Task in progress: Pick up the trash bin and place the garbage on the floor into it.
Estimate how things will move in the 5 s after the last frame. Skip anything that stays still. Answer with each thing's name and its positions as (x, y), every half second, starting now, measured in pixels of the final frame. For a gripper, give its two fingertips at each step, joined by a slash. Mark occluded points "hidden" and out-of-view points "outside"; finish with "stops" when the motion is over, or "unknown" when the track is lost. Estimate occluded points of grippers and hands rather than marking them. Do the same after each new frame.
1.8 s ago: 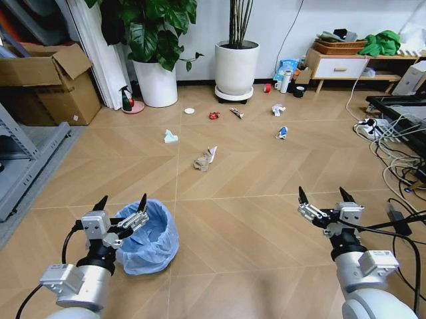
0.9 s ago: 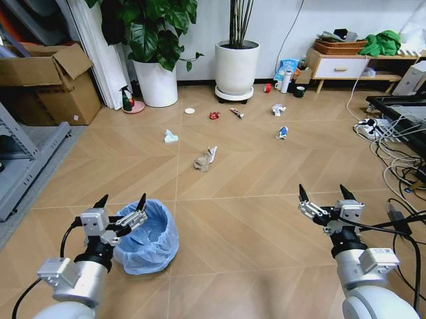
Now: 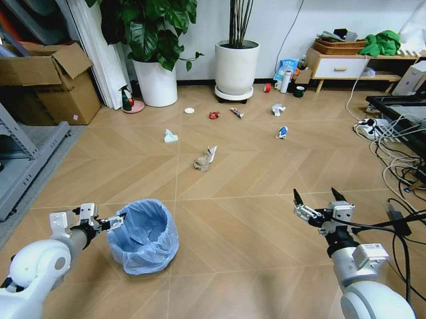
trash bin with blue liner: (144, 237) (144, 237) (144, 237) (145, 237) (145, 237) (146, 230) (144, 213) (141, 204) (142, 205) stops
crumpled brown paper: (205, 159) (205, 159) (205, 159) (205, 159) (205, 159) (205, 159) (205, 159) (205, 160) (206, 164) (208, 175) (215, 188)
light blue face mask: (170, 137) (170, 137) (170, 137) (170, 137) (170, 137) (170, 137) (170, 137) (170, 137) (170, 141) (170, 149) (175, 159)
crushed red can: (214, 116) (214, 116) (214, 116) (214, 116) (214, 116) (214, 116) (214, 116) (214, 116) (215, 118) (216, 124) (223, 131)
robot's left gripper: (100, 217)/(125, 214) (102, 217)/(125, 214) (106, 222)/(128, 219) (107, 228)/(127, 226) (116, 227)/(125, 227) (124, 226)/(124, 226) (115, 207)/(115, 207) (107, 198)/(107, 198) (110, 200)/(110, 200) stops
robot's right gripper: (329, 189)/(297, 191) (329, 190)/(297, 191) (330, 191)/(297, 192) (329, 191)/(297, 192) (328, 191)/(297, 192) (331, 191)/(299, 191) (339, 184)/(307, 183) (341, 182)/(308, 181) (343, 181)/(309, 180) (341, 182)/(307, 182) (338, 182)/(305, 182)

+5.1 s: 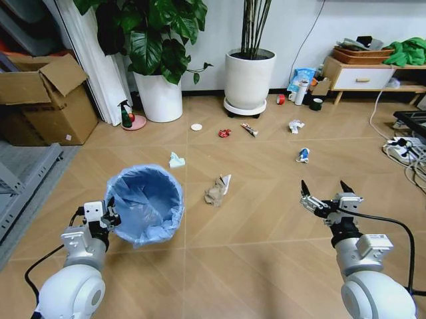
trash bin with blue liner: (144, 205) (145, 205) (146, 205) (146, 204) (147, 205) (149, 205) (150, 206) (149, 207) (149, 208) (150, 209) (157, 217)
crumpled brown paper: (218, 191) (229, 206) (244, 227) (262, 255) (268, 272) (268, 272) (268, 272) (266, 271) (264, 269) (265, 258) (269, 184)
light blue face mask: (176, 161) (184, 172) (192, 187) (202, 207) (205, 217) stops
crushed red can: (225, 133) (233, 141) (243, 152) (256, 165) (259, 171) stops
robot's left gripper: (113, 200)/(113, 200) (113, 200)/(113, 200) (114, 199)/(114, 199) (114, 199)/(115, 199) (115, 200)/(115, 200) (118, 199)/(118, 199) (118, 201)/(119, 201) (118, 202)/(118, 202) (118, 202)/(118, 202) (120, 202)/(120, 202) (128, 210)/(128, 210)
robot's right gripper: (338, 182)/(305, 182) (337, 182)/(304, 183) (337, 182)/(304, 183) (337, 183)/(304, 183) (335, 188)/(304, 188) (306, 231)/(283, 236) (289, 252)/(270, 259) (278, 256)/(261, 261) (271, 254)/(263, 256) (270, 245)/(270, 245) (273, 167)/(273, 167)

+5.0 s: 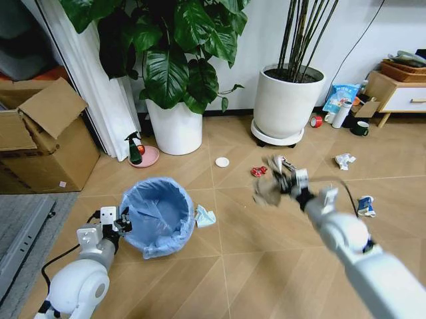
trash bin with blue liner: (157, 217) (168, 218) (177, 217) (177, 215) (174, 213) (165, 213) (160, 213) (159, 212) (160, 213) stops
crumpled brown paper: (269, 184) (220, 185) (181, 190) (180, 210) (176, 222) (168, 221) (164, 220) (163, 219) (165, 220) stops
light blue face mask: (205, 217) (205, 217) (205, 217) (205, 217) (205, 217) (205, 217) (205, 217) (205, 218) (205, 222) (204, 226) (208, 237)
crushed red can: (259, 171) (259, 171) (259, 171) (259, 171) (259, 171) (259, 171) (259, 171) (259, 172) (260, 175) (260, 177) (266, 185)
robot's left gripper: (128, 210)/(128, 210) (148, 209)/(148, 209) (150, 207)/(150, 207) (150, 206)/(150, 206) (146, 203)/(146, 203) (134, 206)/(134, 206) (128, 204)/(128, 204) (130, 204)/(130, 204) stops
robot's right gripper: (273, 167)/(273, 167) (202, 139)/(202, 139) (180, 168)/(176, 171) (182, 167)/(168, 179) (188, 161)/(167, 177) (247, 145)/(225, 154) (290, 170)/(267, 178) (300, 183)/(276, 191) (297, 183)/(273, 191) (296, 183)/(272, 191) (294, 184)/(269, 193)

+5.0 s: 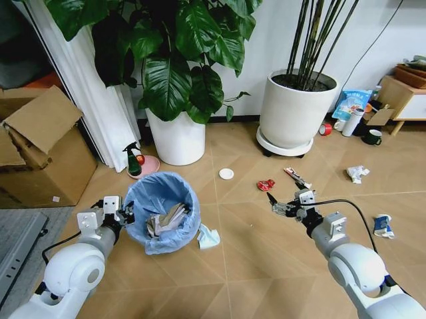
trash bin with blue liner: (162, 213) (162, 213) (161, 215) (160, 216) (159, 218) (159, 216) (158, 215) (159, 214) (163, 217) (171, 222) (173, 221)
crumpled brown paper: (167, 221) (166, 221) (166, 223) (165, 224) (164, 225) (164, 224) (163, 222) (164, 222) (167, 224) (174, 230) (177, 229)
light blue face mask: (208, 237) (214, 252) (218, 259) (218, 259) (218, 259) (219, 256) (220, 254) (225, 243) (228, 205) (206, 169) (172, 188)
crushed red can: (266, 185) (274, 194) (278, 198) (278, 198) (278, 198) (278, 198) (278, 198) (278, 198) (278, 198) hidden (278, 198)
robot's left gripper: (132, 203)/(132, 203) (132, 203)/(132, 203) (131, 206)/(131, 206) (130, 209)/(130, 209) (130, 209)/(130, 209) (129, 208)/(130, 207) (129, 206)/(129, 206) (130, 205)/(130, 205) (133, 208)/(133, 208) (144, 211)/(144, 211) (146, 208)/(146, 208)
robot's right gripper: (294, 184)/(269, 193) (291, 186)/(267, 195) (272, 199)/(252, 209) (238, 230)/(225, 246) (223, 240)/(212, 257) (215, 244)/(206, 258) (213, 248)/(210, 252) (216, 242)/(216, 242) (229, 192)/(229, 192) (204, 147)/(204, 147) (160, 184)/(160, 184)

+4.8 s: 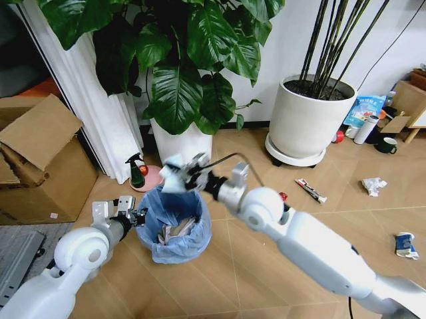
trash bin with blue liner: (173, 223) (174, 219) (172, 216) stops
crumpled brown paper: (177, 231) (177, 227) (175, 225) stops
light blue face mask: (173, 175) (170, 208) (167, 220) stops
crushed red can: (278, 198) (278, 198) hidden (278, 198) (278, 198) (265, 201) (250, 205) (252, 219) (256, 236) (258, 245) (258, 245)
robot's left gripper: (147, 210)/(147, 210) (147, 206)/(147, 206) (143, 204)/(143, 204) stops
robot's right gripper: (166, 166)/(166, 166) (164, 186)/(157, 193) (188, 159)/(169, 171) (250, 158)/(229, 166) (274, 177)/(253, 183) (273, 179)/(252, 185) (272, 178)/(251, 184) (272, 177)/(251, 184) (271, 178)/(250, 185) (274, 206)/(256, 215) (269, 236)/(254, 248)

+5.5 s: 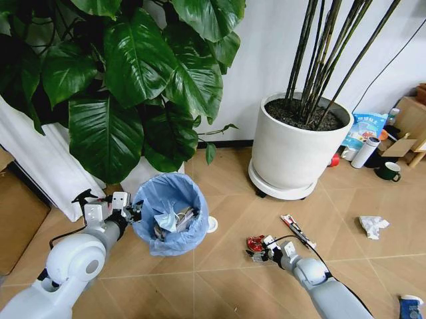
trash bin with blue liner: (170, 214) (170, 213) (170, 212) (171, 216) (173, 220) (173, 223) (171, 221) (168, 218) (167, 216) (168, 214) (170, 213)
crumpled brown paper: (175, 223) (174, 221) (174, 221) (176, 225) (177, 229) (177, 232) (175, 231) (172, 227) (171, 226) stops
light blue face mask: (166, 219) (166, 218) (166, 217) (167, 221) (169, 225) (170, 228) (168, 228) (165, 224) (165, 223) stops
crushed red can: (258, 245) (257, 245) (256, 246) (240, 221) (223, 196) (204, 183) (178, 212) (174, 212) (173, 210) stops
robot's left gripper: (142, 202)/(142, 202) (142, 201)/(142, 201) (142, 200)/(142, 200) (142, 201)/(143, 201) (145, 205)/(145, 205) (148, 209)/(148, 209) (146, 207)/(146, 207) (139, 205)/(139, 205) (140, 204)/(140, 204) (140, 201)/(140, 201) (142, 199)/(142, 199)
robot's right gripper: (262, 239)/(247, 250) (258, 240)/(248, 248) (255, 240)/(252, 242) (262, 219)/(259, 221) (260, 168)/(257, 169) (193, 173)/(190, 175) (176, 184)/(166, 193) (221, 154)/(200, 165) (250, 186)/(233, 193) (224, 209)/(209, 218) (219, 214)/(204, 222)

